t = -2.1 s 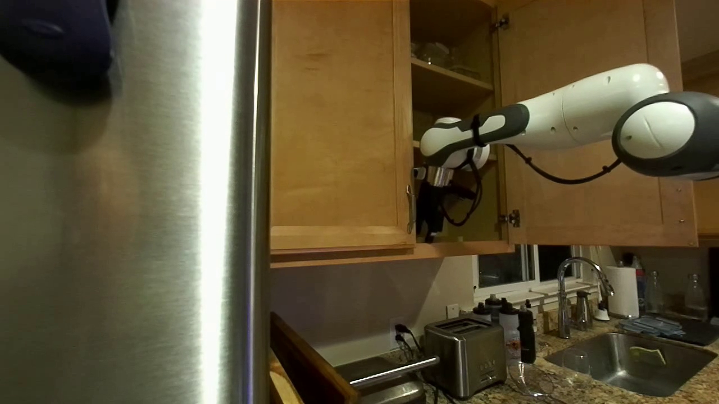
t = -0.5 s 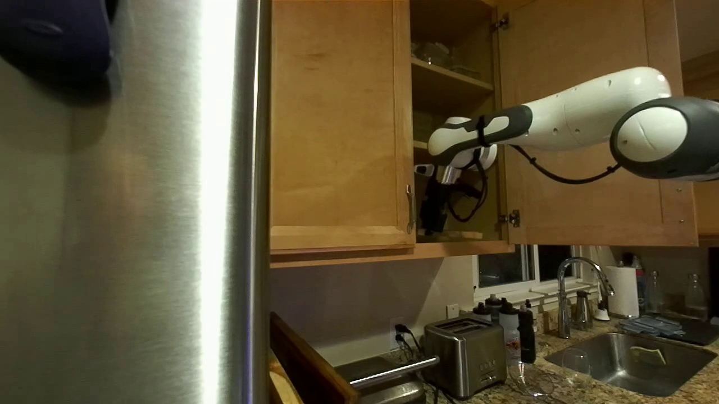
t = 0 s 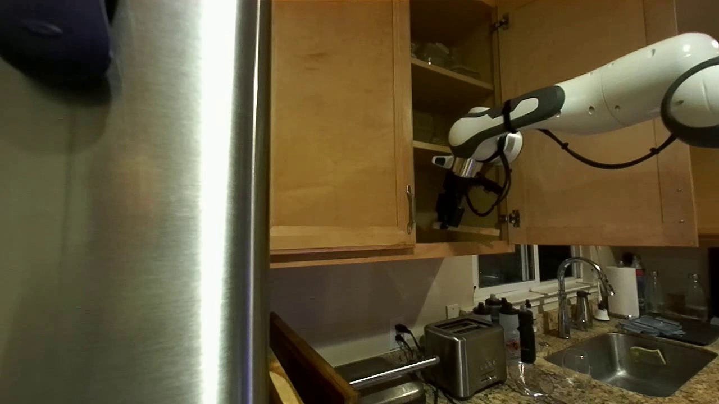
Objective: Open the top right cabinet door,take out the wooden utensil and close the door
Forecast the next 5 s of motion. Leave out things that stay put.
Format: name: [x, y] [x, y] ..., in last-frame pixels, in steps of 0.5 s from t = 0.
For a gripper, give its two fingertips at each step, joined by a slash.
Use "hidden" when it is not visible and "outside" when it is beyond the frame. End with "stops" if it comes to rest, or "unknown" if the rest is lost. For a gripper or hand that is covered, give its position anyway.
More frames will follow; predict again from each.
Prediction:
wooden utensil: [466, 230] [480, 241] [480, 257] [483, 264] [485, 266] [484, 269] [479, 282] [476, 302] [474, 312] [474, 317] [472, 321]
gripper: [440, 229]/[443, 234] [452, 238]/[456, 242] [448, 254]/[454, 258] [451, 264]/[458, 268] [454, 264]/[461, 268] [452, 266]/[459, 270] [445, 277]/[454, 282] [438, 297]/[452, 301] [434, 306]/[451, 311] [433, 309]/[450, 314] [431, 312]/[448, 317]

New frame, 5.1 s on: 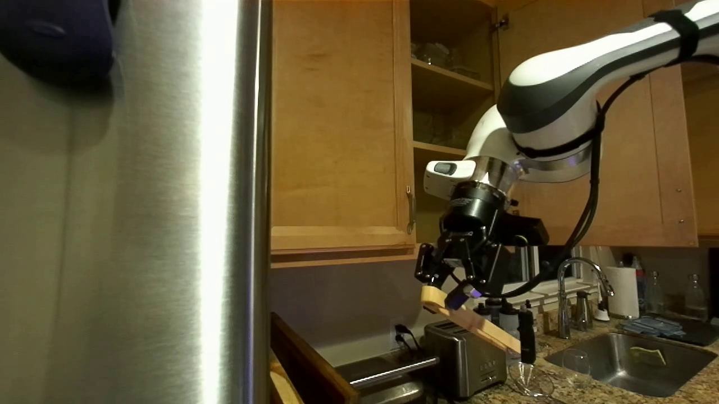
wooden utensil: [472, 322] [466, 335] [448, 346] [414, 360] [409, 361] [397, 350] [371, 331] [341, 330] [318, 330] [295, 330] [272, 330]
gripper: [429, 314]/[447, 318] [418, 322]/[440, 327] [395, 320]/[419, 323] [353, 329]/[376, 334] [350, 333]/[374, 338] [338, 316]/[358, 320] [315, 281]/[334, 283] [293, 273]/[306, 271] [258, 258]/[266, 254] [244, 263]/[245, 263] [242, 263]/[243, 265]

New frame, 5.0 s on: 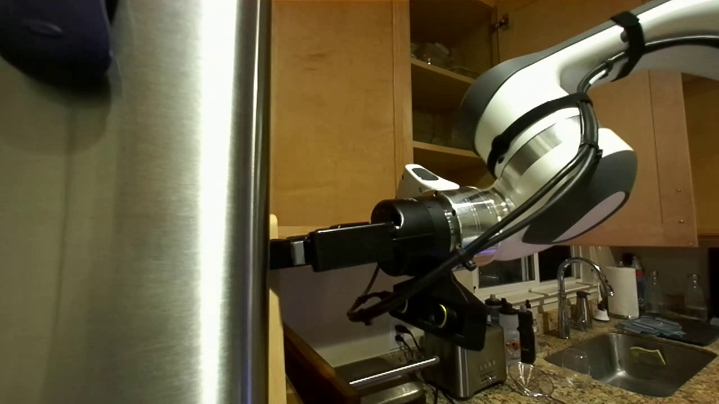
wooden utensil: [272, 330] [278, 330] [289, 330] [291, 330] [290, 331] [289, 331] [285, 332] [271, 334] stops
gripper: [242, 263]/[243, 265] [233, 265]/[231, 268] [218, 269]/[216, 274] [226, 268]/[226, 275] [232, 267]/[233, 274] [232, 267]/[233, 274] [232, 268]/[233, 276] [240, 265]/[245, 281] [271, 283]/[287, 306] [328, 332]/[363, 361] [411, 348]/[463, 377]

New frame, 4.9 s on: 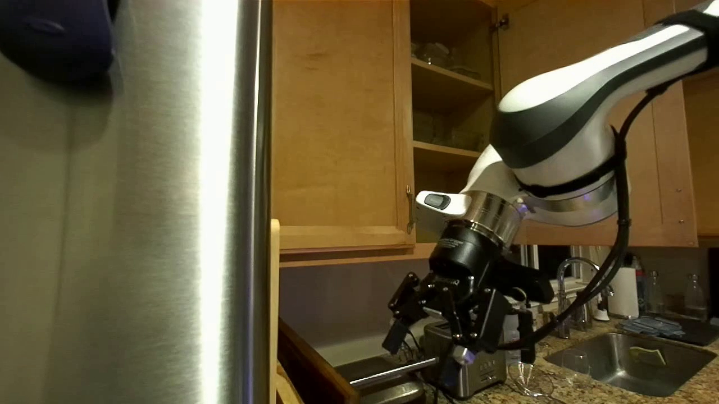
gripper: [389, 352]/[438, 384] [443, 324]/[495, 346] [472, 323]/[515, 339] [473, 317]/[494, 326] [469, 312]/[484, 321] [482, 293]/[475, 303] [520, 287]/[497, 292] [559, 290]/[525, 289] [558, 291]/[524, 291] [585, 276]/[549, 274] [624, 262]/[584, 262]

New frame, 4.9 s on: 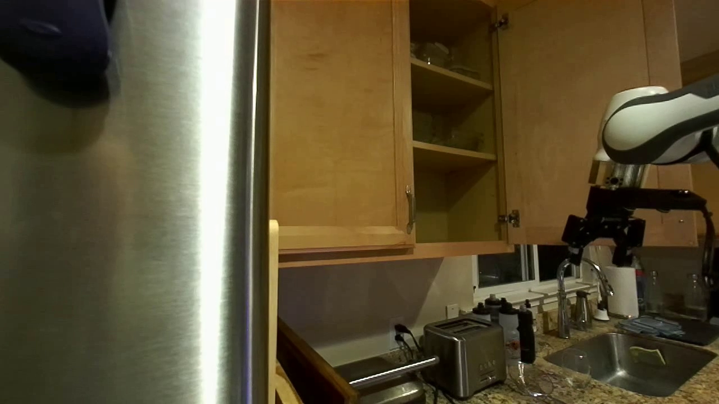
wooden cabinet door: [595, 112] [595, 112] [595, 112] [595, 112] [595, 112] [595, 112] [595, 112] [595, 112] [593, 112] [586, 112] [563, 112]
gripper: [615, 264]/[576, 264] [624, 262]/[585, 262] [655, 260]/[613, 263] [716, 250]/[668, 255] outside/[676, 252] outside/[678, 245] [700, 226]/[662, 237] [693, 223]/[662, 238] [693, 224]/[663, 240] [674, 225]/[649, 244] [628, 222]/[614, 243]

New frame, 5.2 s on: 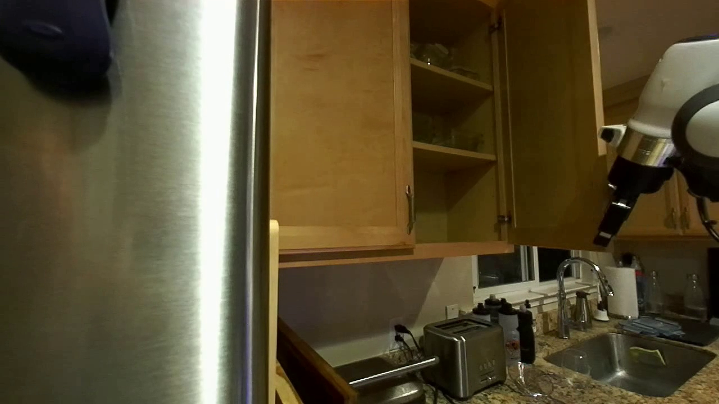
wooden cabinet door: [554, 112] [537, 112] [541, 112] [549, 112] [555, 112] [561, 112] [553, 112] [533, 112] [512, 114] [490, 116] [477, 117]
gripper: [610, 221]/[600, 242] [578, 224]/[581, 244] [588, 224]/[590, 240] [605, 234]/[604, 239] [629, 245]/[629, 245] [633, 235]/[632, 235] [588, 226]/[588, 226] [549, 218]/[549, 218] [499, 213]/[499, 213] [479, 217]/[479, 217] [502, 226]/[502, 226]

